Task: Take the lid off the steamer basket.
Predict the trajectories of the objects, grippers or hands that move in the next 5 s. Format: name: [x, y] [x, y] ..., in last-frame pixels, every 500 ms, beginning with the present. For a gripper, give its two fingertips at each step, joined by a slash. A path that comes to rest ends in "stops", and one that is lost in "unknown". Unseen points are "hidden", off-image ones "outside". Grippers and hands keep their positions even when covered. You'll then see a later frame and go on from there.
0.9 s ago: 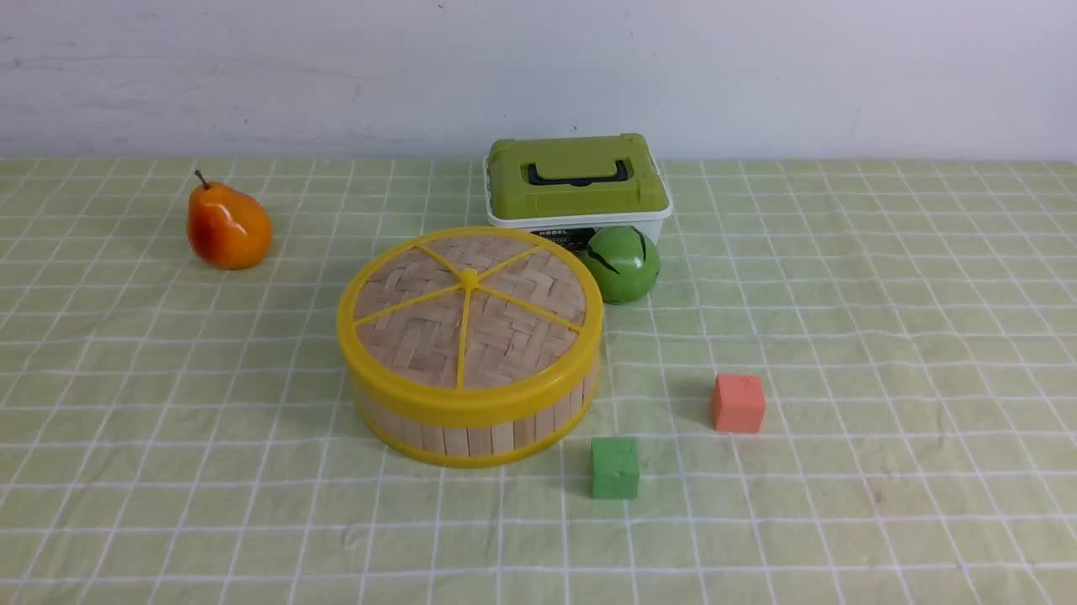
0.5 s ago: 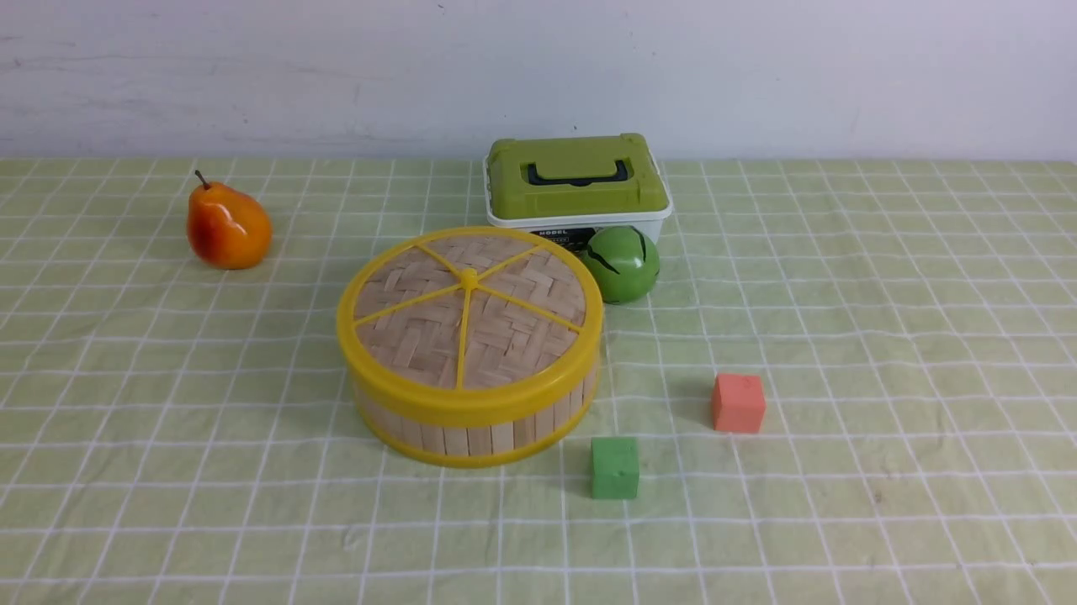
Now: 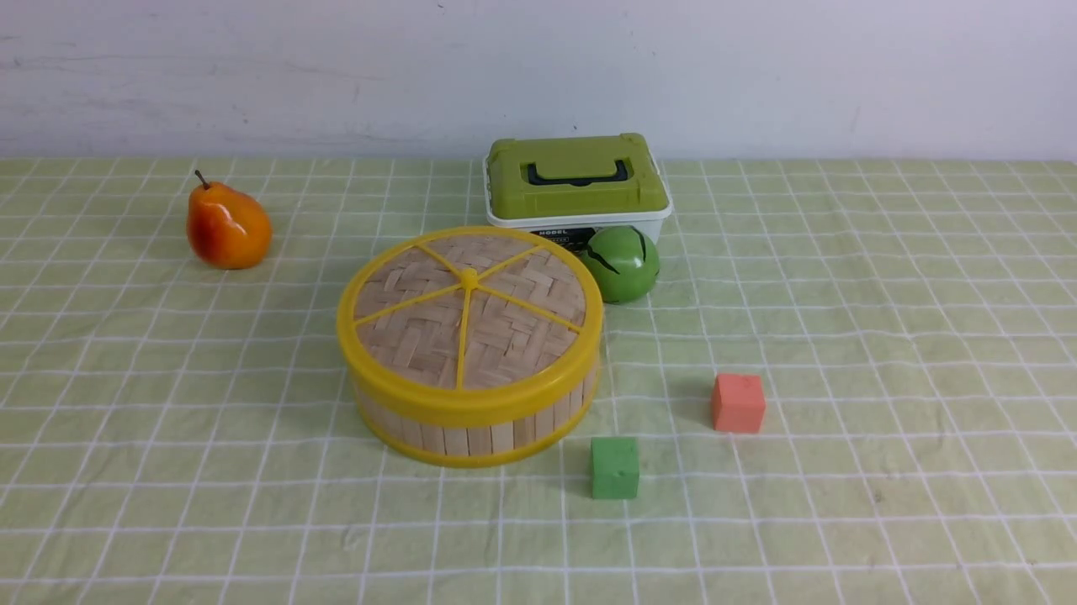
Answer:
yellow-rimmed woven bamboo steamer lid: [469, 319] [469, 319] [469, 319] [469, 319] [469, 319] [469, 319] [469, 319] [469, 319] [469, 319] [469, 309] [469, 260]
robot's left gripper: outside outside outside outside outside [227, 195]/[227, 195] [426, 210]/[426, 210] [471, 245]/[509, 255] [471, 269]/[514, 281] [478, 273]/[493, 277] [477, 245]/[492, 248]

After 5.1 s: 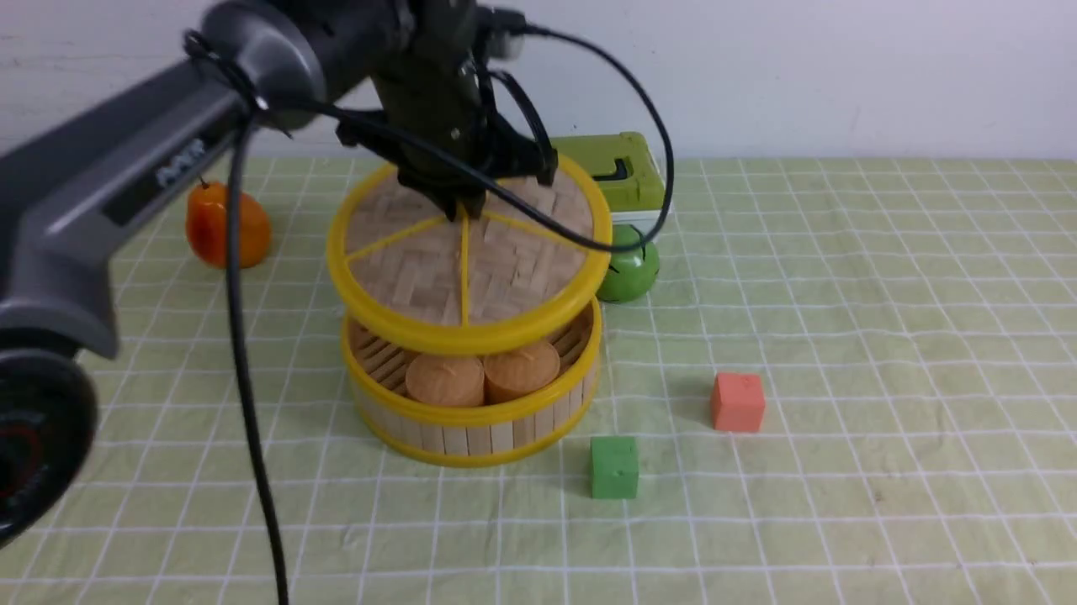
yellow-rimmed woven bamboo steamer lid: [469, 250] [300, 169] [162, 306] [187, 395] stops
robot's left gripper: [472, 198]/[489, 201] [287, 29]/[309, 33] [142, 291]/[160, 287] [132, 310]/[175, 298] outside [0, 416]/[0, 416] outside outside outside stops

